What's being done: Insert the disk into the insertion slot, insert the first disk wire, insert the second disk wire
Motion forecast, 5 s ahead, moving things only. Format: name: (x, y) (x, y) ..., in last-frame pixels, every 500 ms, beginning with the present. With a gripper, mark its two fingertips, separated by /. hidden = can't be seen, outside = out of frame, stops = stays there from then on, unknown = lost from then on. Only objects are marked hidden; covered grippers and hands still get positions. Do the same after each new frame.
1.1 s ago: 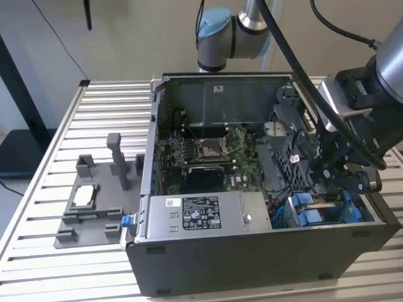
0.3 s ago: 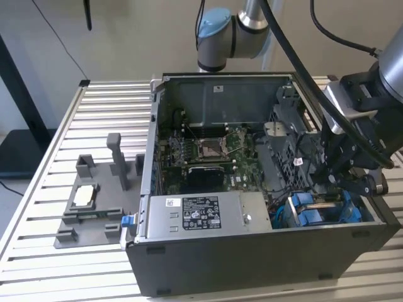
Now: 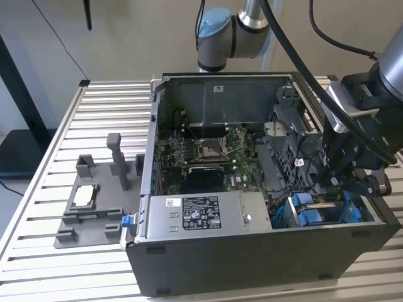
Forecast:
robot gripper: (318, 187)/(315, 181) (319, 190)/(316, 183) (319, 193)/(316, 187) (318, 195)/(316, 188) stops

